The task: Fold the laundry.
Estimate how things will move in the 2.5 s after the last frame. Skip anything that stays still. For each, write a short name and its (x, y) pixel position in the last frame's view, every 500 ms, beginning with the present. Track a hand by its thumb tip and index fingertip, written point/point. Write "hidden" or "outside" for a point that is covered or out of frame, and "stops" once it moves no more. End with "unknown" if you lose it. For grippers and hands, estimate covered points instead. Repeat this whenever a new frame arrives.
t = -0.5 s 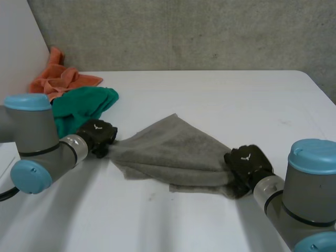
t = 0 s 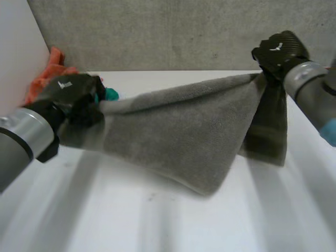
gray towel: (184, 130) (176, 144) (168, 133) (165, 132) (171, 128) (192, 143)
left robot hand: (98, 116)/(100, 107) (98, 132)/(99, 123) (90, 103)/(93, 90) (94, 101)/(95, 88) (94, 104)/(95, 91) (129, 114)/(131, 105)
right robot hand: (269, 82)/(261, 71) (256, 120)/(246, 81) (209, 196)/(198, 163) (191, 180)/(185, 163) (236, 113)/(225, 98) (234, 127)/(225, 117)

